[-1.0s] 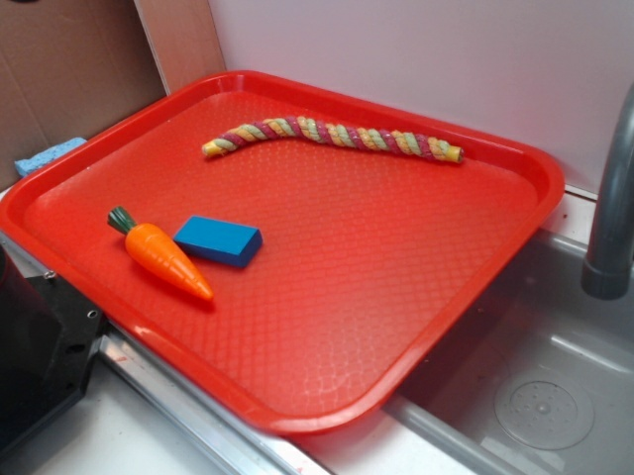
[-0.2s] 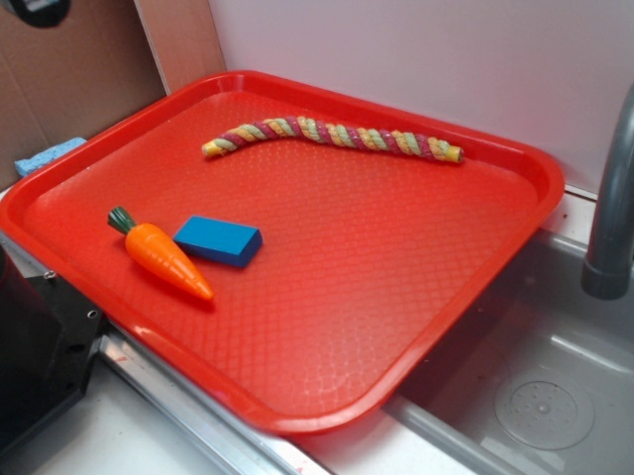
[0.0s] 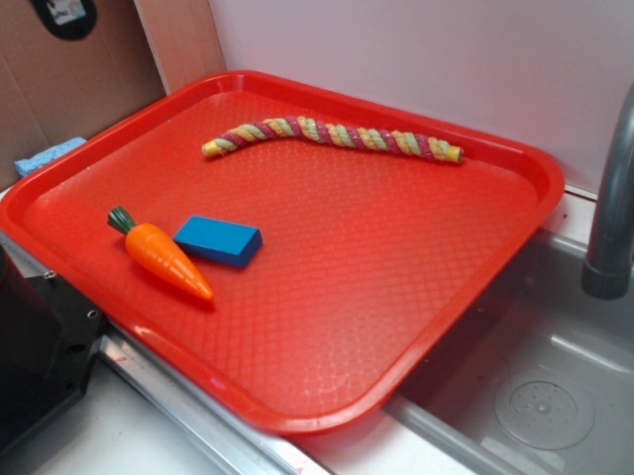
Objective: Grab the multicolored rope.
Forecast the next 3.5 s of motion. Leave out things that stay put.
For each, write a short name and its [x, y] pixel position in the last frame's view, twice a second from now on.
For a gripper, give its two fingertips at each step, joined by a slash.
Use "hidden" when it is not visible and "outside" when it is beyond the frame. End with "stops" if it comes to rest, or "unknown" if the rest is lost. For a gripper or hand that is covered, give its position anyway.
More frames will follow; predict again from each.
multicolored twisted rope: [331, 135] [331, 135] [331, 135] [331, 135] [331, 135] [331, 135] [297, 107] [242, 52]
robot's right gripper: [52, 3]/[82, 27] [177, 40]/[177, 70] [235, 67]/[237, 102] [260, 103]/[264, 135] [273, 125]/[277, 155] [280, 132]/[282, 150] [241, 118]/[251, 133] [174, 33]/[197, 42]

